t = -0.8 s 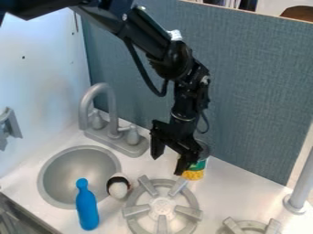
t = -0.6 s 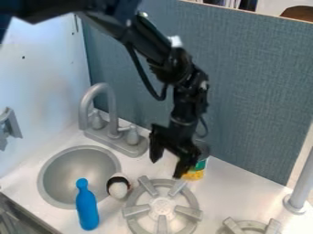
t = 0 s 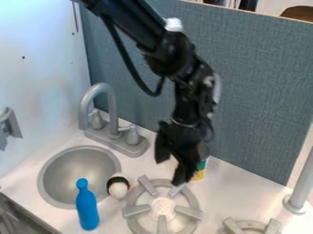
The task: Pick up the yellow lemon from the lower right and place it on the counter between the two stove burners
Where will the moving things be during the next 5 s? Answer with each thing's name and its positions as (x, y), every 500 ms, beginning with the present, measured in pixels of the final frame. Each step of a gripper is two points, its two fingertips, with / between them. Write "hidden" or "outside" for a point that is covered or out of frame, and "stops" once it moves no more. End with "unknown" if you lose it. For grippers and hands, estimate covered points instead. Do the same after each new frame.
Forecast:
yellow lemon: hidden hidden hidden hidden hidden hidden hidden (238, 223) (222, 188) (212, 188) (209, 204)
black robot gripper: (159, 162)/(176, 185) (202, 174)/(215, 202) (222, 195)/(233, 225) (233, 214)/(245, 232) (234, 223)/(245, 232) (235, 232)/(245, 232) (235, 232)/(243, 232) (229, 222)/(238, 227) (212, 184)/(223, 204) (202, 184)/(213, 203) (199, 199)/(209, 217)

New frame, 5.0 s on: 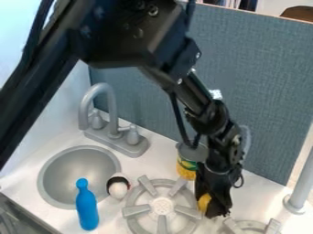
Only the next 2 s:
yellow lemon: (209, 204) (209, 205) (214, 210) (217, 213) (217, 213)
black robot gripper: (199, 199)/(209, 217) (197, 198)/(211, 220) (179, 187)/(196, 208) (145, 171)/(163, 191) (117, 160)/(137, 180)

